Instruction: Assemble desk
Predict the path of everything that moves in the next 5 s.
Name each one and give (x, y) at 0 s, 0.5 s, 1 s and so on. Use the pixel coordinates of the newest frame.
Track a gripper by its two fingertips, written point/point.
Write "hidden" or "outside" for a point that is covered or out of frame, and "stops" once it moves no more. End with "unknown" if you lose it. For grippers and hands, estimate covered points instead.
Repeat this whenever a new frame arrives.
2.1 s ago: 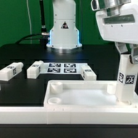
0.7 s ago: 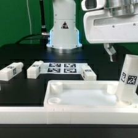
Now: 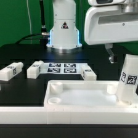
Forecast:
white desk leg: (129, 80) (127, 79) (127, 79) (126, 80) (125, 80) (126, 80) stops
gripper: (117, 63)/outside (118, 65)/outside (123, 64)/(136, 62) (121, 64)/(135, 63) (120, 63)/(133, 64) (121, 63)/(137, 65) (116, 63)/outside (114, 65)/outside (115, 67)/outside (120, 67)/outside (123, 66)/(134, 64)

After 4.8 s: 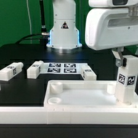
gripper: (124, 66)/(134, 64) (122, 66)/(134, 64) (119, 65)/(133, 66) (120, 65)/(133, 66) (118, 64)/(137, 67) (114, 65)/outside (113, 68)/outside (116, 70)/outside (120, 69)/(133, 66) (120, 69)/(132, 67) (118, 68)/(132, 68)

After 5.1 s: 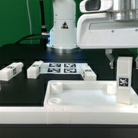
white desk leg: (124, 81) (124, 81) (124, 81) (124, 81) (124, 81) (121, 81) (121, 81) (122, 81) (123, 82) (124, 82) (126, 83)
gripper: (118, 68)/(132, 68) (118, 67)/(131, 69) (110, 68)/outside (110, 70)/outside (112, 71)/(137, 66) (118, 70)/(131, 67) (119, 70)/(130, 68) (117, 70)/(130, 69) (116, 70)/(129, 70) (116, 69)/(128, 71) (110, 69)/outside

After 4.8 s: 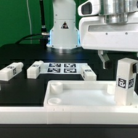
gripper: (111, 69)/(134, 72) (110, 70)/outside (112, 71)/outside (117, 72)/outside (123, 71)/(134, 68) (123, 71)/(133, 69) (120, 70)/(133, 70) (119, 69)/(132, 71) (117, 69)/(134, 72) (114, 70)/outside (116, 72)/outside

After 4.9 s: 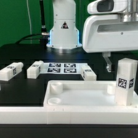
white desk leg: (125, 83) (125, 83) (125, 83) (125, 83) (123, 83) (122, 83) (120, 81) stops
white desk top: (89, 95) (89, 95) (89, 95) (88, 95) (87, 94) (86, 93) (84, 93) stops
gripper: (115, 71)/outside (118, 72)/outside (122, 72)/(134, 69) (123, 71)/(133, 69) (120, 71)/(134, 70) (114, 70)/(128, 71) (107, 69)/(132, 72) (105, 53)/(134, 53) (103, 52)/(132, 52) (102, 52)/(131, 52) (94, 58)/(120, 58)

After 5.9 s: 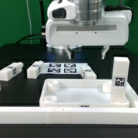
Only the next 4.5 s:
gripper: (74, 58)/(98, 58) (70, 61)/(94, 61) (71, 63)/(94, 63) (69, 68)/(90, 69) (72, 69)/(93, 71) (75, 71)/(96, 72) (76, 73)/(96, 73) (75, 73)/(95, 73) (75, 74)/(95, 74) (75, 73)/(95, 73)

